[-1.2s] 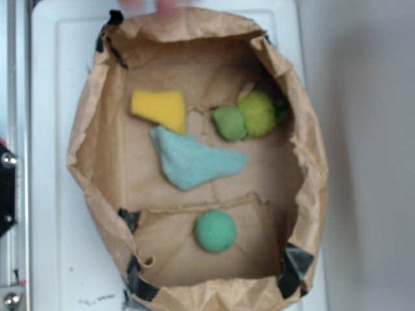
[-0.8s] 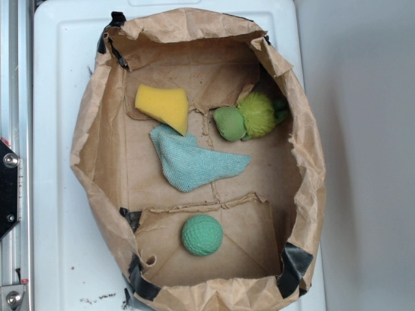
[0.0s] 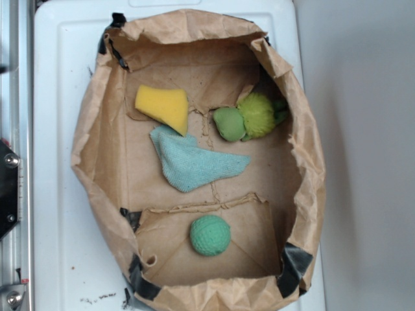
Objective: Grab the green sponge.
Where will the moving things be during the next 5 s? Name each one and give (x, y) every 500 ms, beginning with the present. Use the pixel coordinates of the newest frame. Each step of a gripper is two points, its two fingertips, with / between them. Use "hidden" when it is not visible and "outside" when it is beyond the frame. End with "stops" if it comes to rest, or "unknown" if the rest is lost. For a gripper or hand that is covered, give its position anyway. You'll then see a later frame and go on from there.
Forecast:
yellow sponge: (163, 108) hidden hidden hidden hidden hidden hidden hidden (164, 108) (164, 107) (164, 117)
light blue cloth: (194, 162) (194, 162) (194, 162) (194, 162) (194, 162) (194, 162) (196, 163) (198, 165) (200, 165) (198, 166) (200, 177)
black robot gripper: outside (159, 150)/(203, 107) (167, 154)/(211, 113) (165, 157)/(207, 119) (164, 159)/(206, 124) (165, 159)/(207, 126) (137, 144)/(178, 102) (156, 133)/(193, 93) (168, 126)/(200, 90) (169, 127)/(193, 96) (171, 136)/(189, 114)

